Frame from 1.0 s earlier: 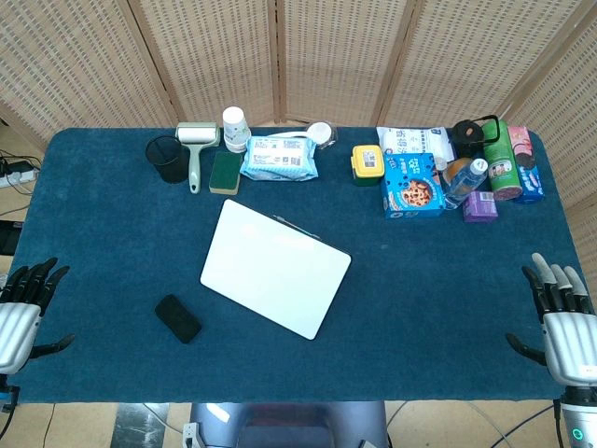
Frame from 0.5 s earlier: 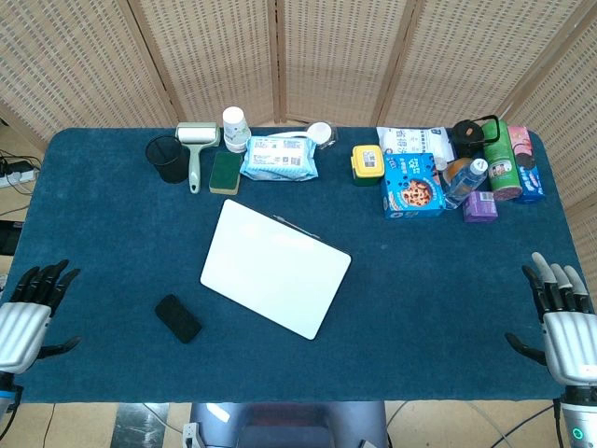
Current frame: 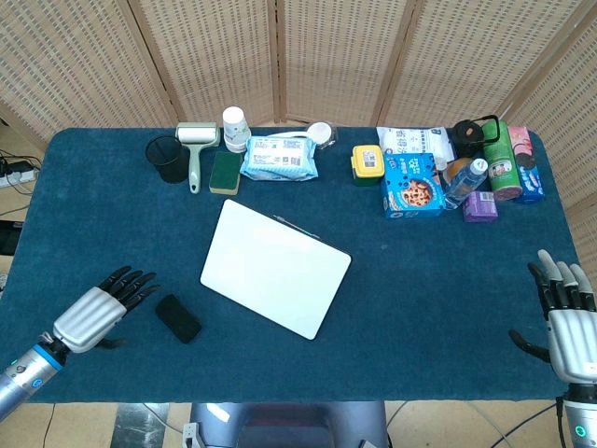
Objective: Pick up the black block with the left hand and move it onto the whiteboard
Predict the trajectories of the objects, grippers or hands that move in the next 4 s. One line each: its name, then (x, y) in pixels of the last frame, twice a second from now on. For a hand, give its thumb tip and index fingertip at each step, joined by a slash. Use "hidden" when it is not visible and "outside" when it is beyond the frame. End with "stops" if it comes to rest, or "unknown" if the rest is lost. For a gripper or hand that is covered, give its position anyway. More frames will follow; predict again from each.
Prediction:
black block: (178, 319) (178, 319) (178, 319) (178, 319) (177, 318) (203, 293) (246, 262) (258, 251) (258, 250)
left robot hand: (126, 342)/(160, 287) (153, 352)/(195, 304) (167, 352)/(205, 311) (170, 347)/(203, 316) (171, 345)/(203, 313) (196, 320)/(226, 287) (239, 290)/(266, 259) (251, 279)/(282, 245) (253, 278)/(297, 233)

